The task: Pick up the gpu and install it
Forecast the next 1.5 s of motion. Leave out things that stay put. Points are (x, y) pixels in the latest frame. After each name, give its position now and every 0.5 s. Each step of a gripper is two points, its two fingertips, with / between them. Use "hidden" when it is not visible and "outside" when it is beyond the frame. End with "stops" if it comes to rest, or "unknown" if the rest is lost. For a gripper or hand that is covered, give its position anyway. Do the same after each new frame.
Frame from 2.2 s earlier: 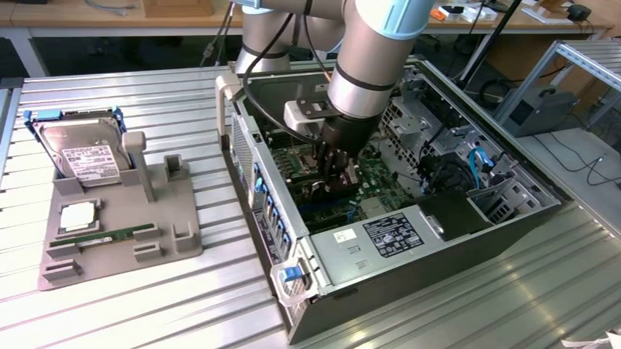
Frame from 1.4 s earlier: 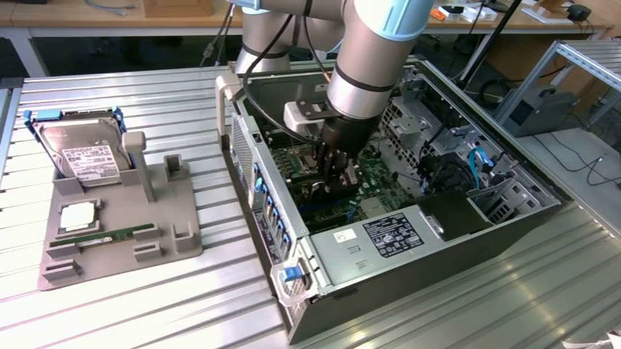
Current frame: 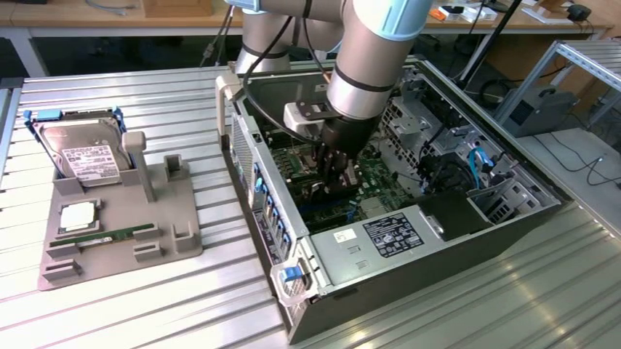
robot gripper: (323, 184)/(326, 190) (322, 181)/(328, 193) (322, 173)/(330, 190) (322, 163)/(332, 181)

